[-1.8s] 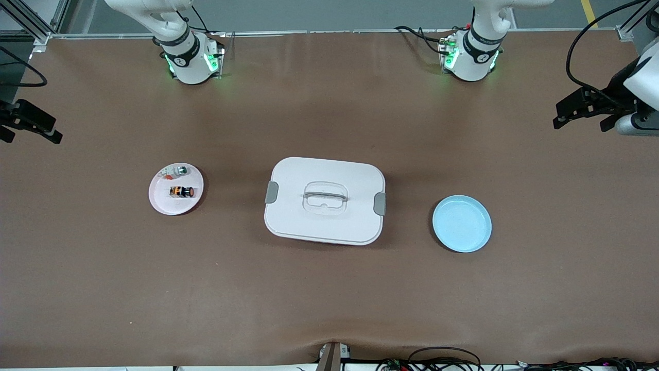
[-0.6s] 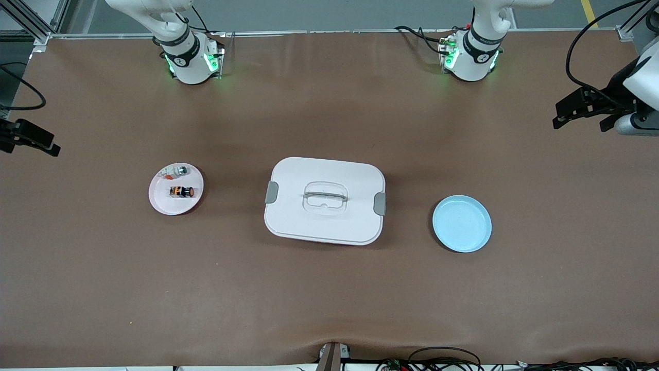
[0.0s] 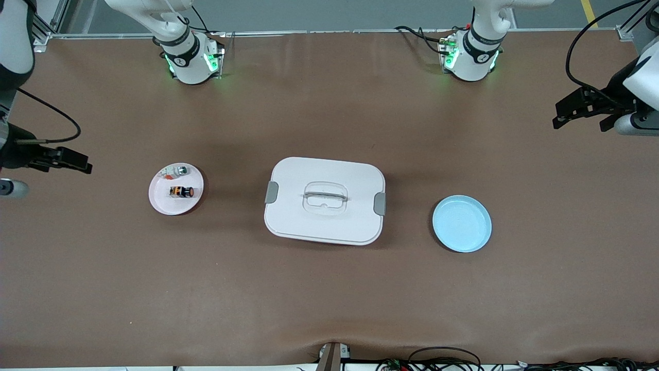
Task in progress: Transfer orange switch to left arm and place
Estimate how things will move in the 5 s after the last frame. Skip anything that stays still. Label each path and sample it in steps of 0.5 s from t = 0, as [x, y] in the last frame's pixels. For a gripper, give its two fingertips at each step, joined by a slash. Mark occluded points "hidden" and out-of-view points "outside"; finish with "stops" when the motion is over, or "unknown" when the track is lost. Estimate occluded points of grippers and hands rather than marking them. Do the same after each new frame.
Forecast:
robot's right gripper: [50, 168]/[89, 170] [90, 181]/[123, 184] [129, 177]/[157, 183] [143, 180]/[170, 185] [159, 187]/[185, 191] [162, 189]/[188, 193] stops

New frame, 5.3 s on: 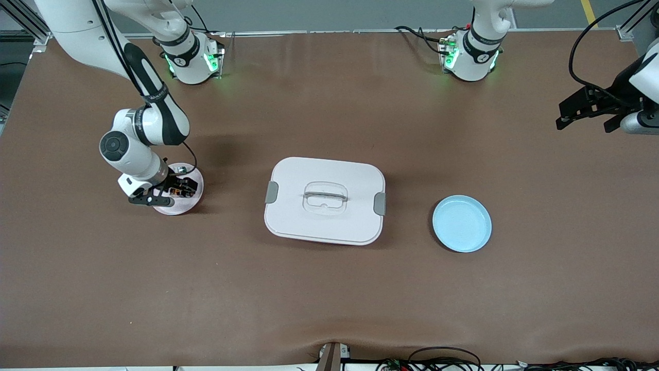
orange and black switch: [181, 192] [181, 192] [183, 190] [185, 188] [190, 185] [211, 181] [246, 170] [284, 167] [323, 164] [341, 163] [358, 162]
robot's left gripper: [559, 126]/[603, 129] [559, 126]/[603, 129] [560, 126]/[604, 129] [560, 126]/[604, 129] [560, 126]/[604, 129] [557, 126]/[601, 129] [526, 115]/[565, 124] [471, 110]/[499, 125] [412, 122]/[438, 137] [388, 131]/[413, 145] [373, 138]/[398, 152]
robot's right gripper: [167, 190]/[192, 191] [168, 190]/[191, 192] [171, 191]/[190, 192] [174, 185]/[192, 188] [179, 176]/[196, 184] [207, 168]/[223, 183] [246, 157]/[259, 177] [286, 144]/[293, 170] [331, 151]/[333, 179] [359, 147]/[360, 175] [380, 147]/[379, 175]

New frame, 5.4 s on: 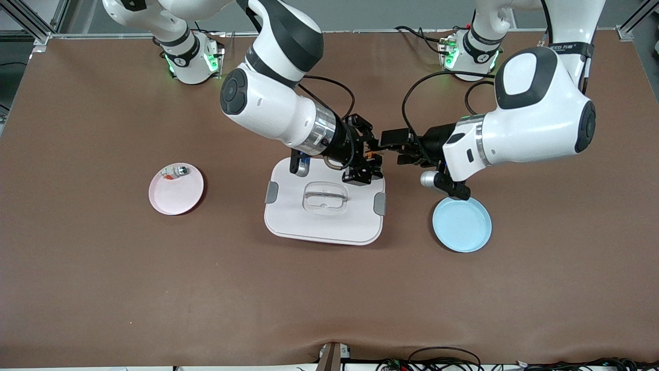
orange and black switch: [372, 161] [373, 161] [374, 161] [375, 162] [376, 164] [377, 167] [392, 167] [430, 163] [473, 159] [504, 164] [514, 184]
robot's left gripper: [373, 147]/[397, 159] [373, 150]/[397, 162] [372, 149]/[395, 161] [372, 153]/[383, 159] [372, 154]/[382, 159] [372, 155]/[383, 160] [388, 152]/[398, 158] [420, 143]/[432, 150] [466, 144]/[480, 145] [490, 153]/[504, 148] [502, 183]/[511, 172]
robot's right gripper: [381, 148]/[380, 176] [384, 146]/[383, 174] [385, 146]/[382, 175] [387, 152]/[383, 181] [388, 152]/[383, 181] [386, 148]/[380, 186] [371, 149]/[375, 184] [326, 148]/[347, 173] [259, 156]/[292, 161] [196, 174]/[231, 166] [149, 177]/[188, 171]

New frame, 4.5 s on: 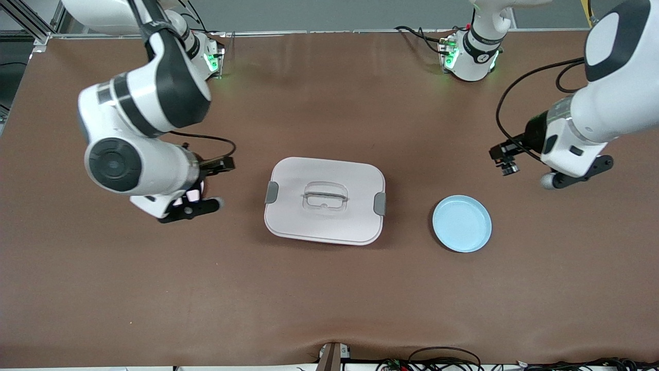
orange and black switch: [506, 164] [514, 185] [497, 202] [482, 205] [477, 210] [470, 221] stops
robot's left gripper: [492, 154]/[506, 149] [502, 185]/[510, 174] [488, 207]/[491, 195] [476, 209]/[477, 198] [471, 214]/[472, 202] [466, 224]/[467, 213] [464, 225]/[464, 214] [462, 223]/[463, 212] [462, 225]/[462, 210] [465, 235]/[465, 208] [460, 232]/[466, 206]
robot's right gripper: [193, 175]/[228, 166] [144, 177]/[184, 171] [82, 179]/[124, 179] [48, 169]/[94, 171] [24, 153]/[69, 157] [24, 147]/[68, 152] [26, 141]/[68, 145] [29, 142]/[71, 146] [26, 135]/[67, 140] [33, 134]/[74, 138] [35, 135]/[76, 139]

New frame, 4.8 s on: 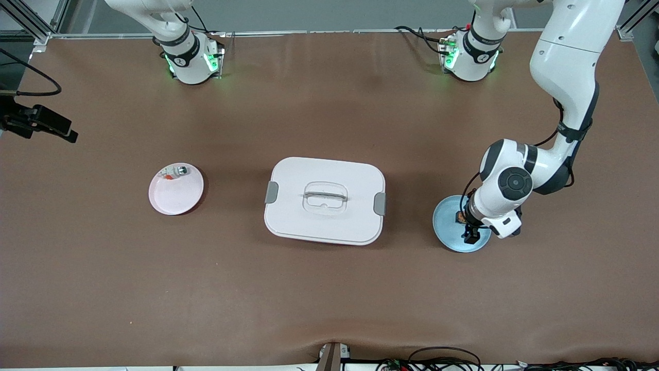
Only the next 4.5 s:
robot's left gripper: [465, 235]/[467, 209] [459, 222]/[475, 203] [462, 213]/[488, 210] [470, 218]/[497, 216] [491, 220]/[520, 219] [516, 193]/[549, 193] [540, 145]/[577, 147] [562, 120]/[604, 122] [553, 144]/[595, 146] [555, 144]/[598, 146]
robot's right gripper: [34, 135]/[75, 139] [35, 137]/[76, 141] [32, 135]/[74, 139] [49, 104]/[90, 107] [43, 91]/[82, 95] [66, 105]/[106, 105] [72, 122]/[110, 123] [32, 135]/[71, 140] [28, 163]/[68, 169] [25, 162]/[65, 169]

